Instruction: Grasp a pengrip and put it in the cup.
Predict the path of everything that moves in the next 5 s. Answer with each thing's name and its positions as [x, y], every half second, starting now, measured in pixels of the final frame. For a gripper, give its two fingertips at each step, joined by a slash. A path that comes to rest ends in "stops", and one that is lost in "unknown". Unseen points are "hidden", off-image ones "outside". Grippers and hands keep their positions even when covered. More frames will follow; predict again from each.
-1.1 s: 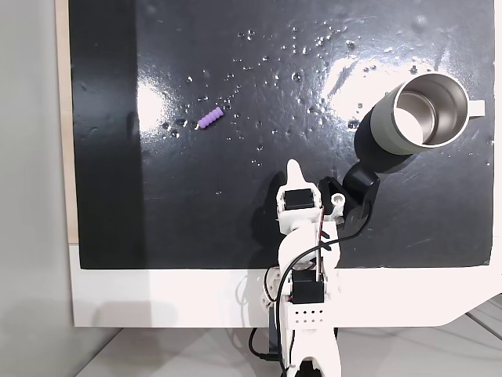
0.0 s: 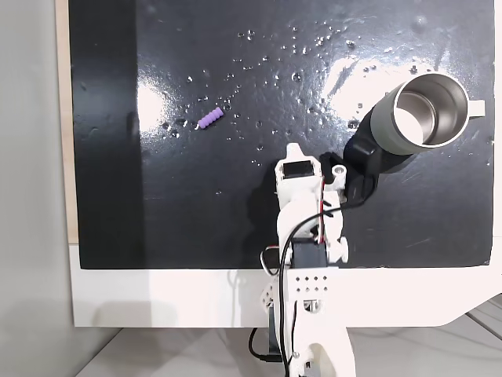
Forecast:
purple pen grip: [210, 118] [210, 118] [210, 118] hidden [210, 118] hidden hidden hidden hidden hidden [402, 114]
gripper: [296, 145]/[296, 145] [273, 115]/[273, 115] [236, 113]/[235, 112] [214, 117]/[211, 105] [205, 134]/[198, 116] [212, 133]/[211, 130] [230, 126]/[230, 125] [325, 107]/[325, 106] [427, 110]/[427, 109] [435, 109]/[440, 97] [430, 113]/[442, 79]

